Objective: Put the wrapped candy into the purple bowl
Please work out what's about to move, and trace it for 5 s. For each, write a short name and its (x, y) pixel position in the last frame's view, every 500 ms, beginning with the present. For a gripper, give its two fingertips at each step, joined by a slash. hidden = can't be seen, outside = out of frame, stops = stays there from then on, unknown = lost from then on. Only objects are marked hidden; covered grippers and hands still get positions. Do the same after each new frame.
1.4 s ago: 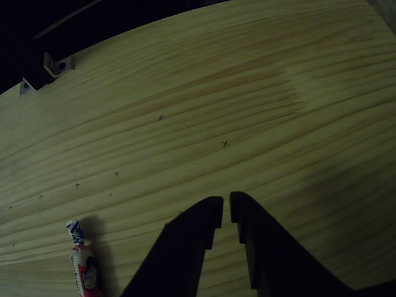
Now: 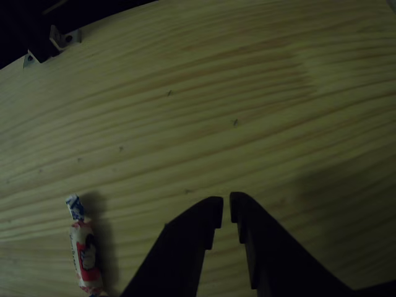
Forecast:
White Rabbit wrapped candy: (85, 252) (124, 225) (163, 198) (202, 170) (219, 172) (205, 181) (203, 185) (212, 184) stops
black robot gripper: (218, 198)/(235, 194) (213, 198)/(236, 194) (208, 198)/(236, 194) (204, 198)/(236, 194) (164, 196)/(236, 194) (164, 196)/(236, 194) (178, 196)/(235, 194) (192, 196)/(235, 194) stops

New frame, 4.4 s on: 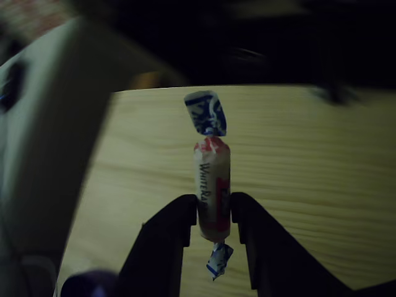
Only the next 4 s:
White Rabbit wrapped candy: (212, 184) (212, 184) (212, 184) (210, 184) (212, 200) (96, 250) hidden hidden hidden
black robot gripper: (192, 196)/(235, 194) (192, 196)/(236, 194) (191, 196)/(236, 194) (190, 196)/(235, 194) (164, 196)/(235, 194) (206, 198)/(235, 194) (218, 198)/(235, 194) stops

